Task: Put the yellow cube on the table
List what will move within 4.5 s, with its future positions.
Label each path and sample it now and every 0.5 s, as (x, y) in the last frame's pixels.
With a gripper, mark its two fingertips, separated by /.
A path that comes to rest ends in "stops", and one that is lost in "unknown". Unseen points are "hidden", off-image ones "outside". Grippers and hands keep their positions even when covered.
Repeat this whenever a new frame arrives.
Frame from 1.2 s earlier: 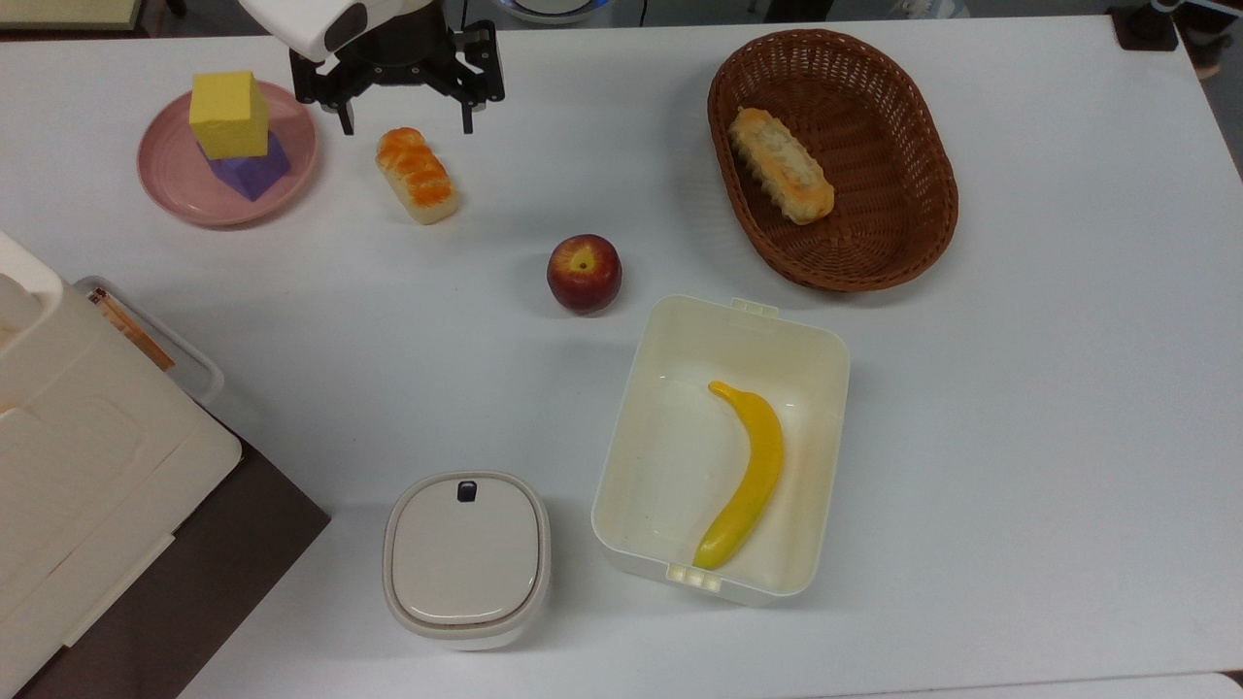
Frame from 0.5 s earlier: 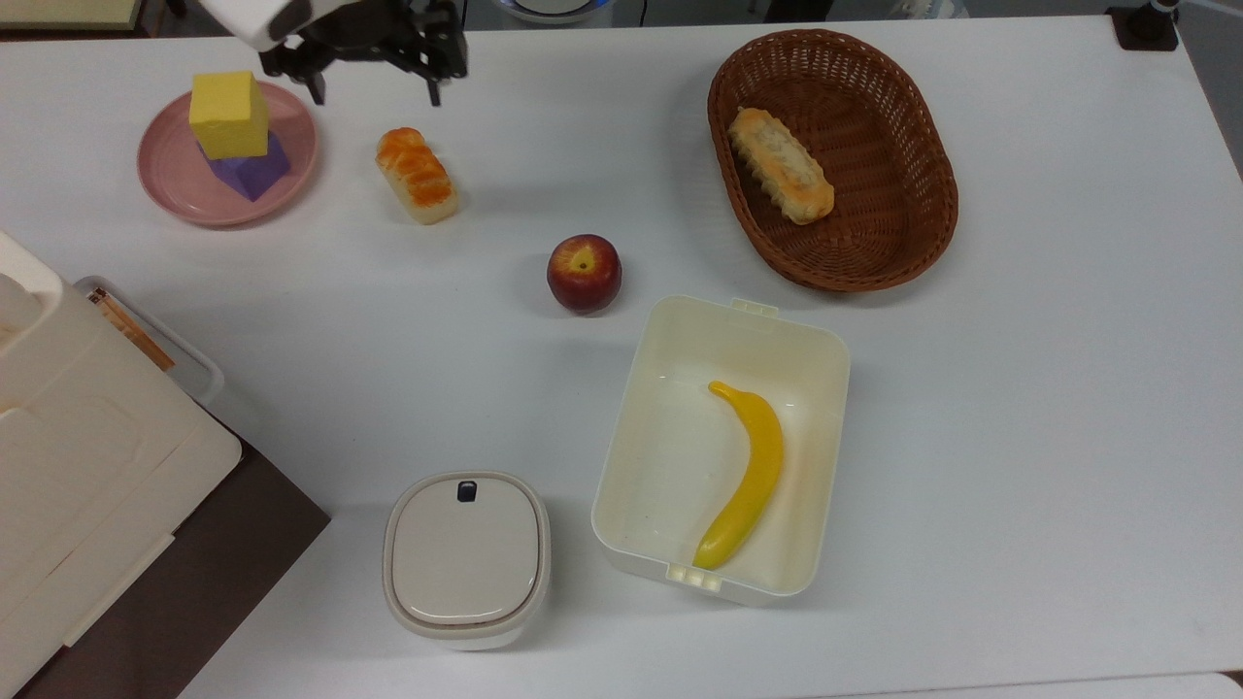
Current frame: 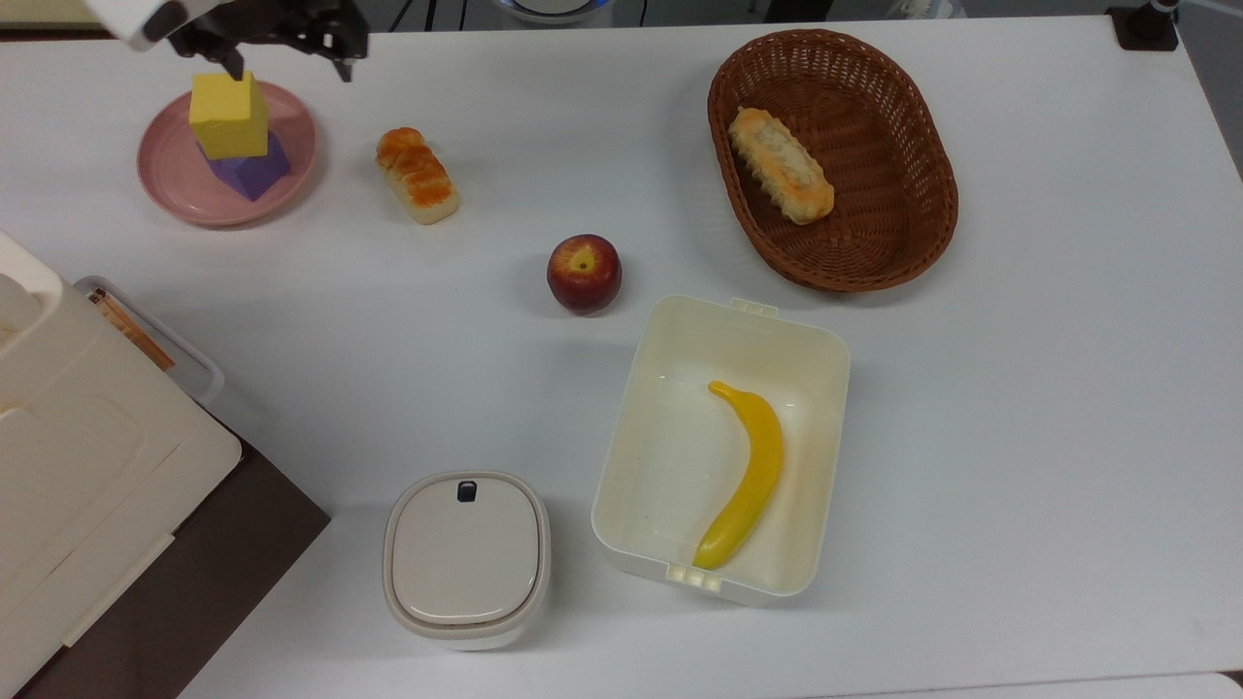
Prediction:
yellow cube: (229, 115) (229, 115) (228, 113) (227, 111) (231, 113) (232, 114) (234, 121) (294, 158) (425, 298) (478, 364)
gripper: (239, 69)/(340, 74) (191, 89)/(284, 89) (179, 106)/(268, 108) (167, 102)/(255, 102) (166, 102)/(251, 101) (169, 107)/(257, 105) (193, 116)/(245, 115) (245, 140)/(298, 139) (300, 195)/(397, 210) (287, 157)/(394, 176)

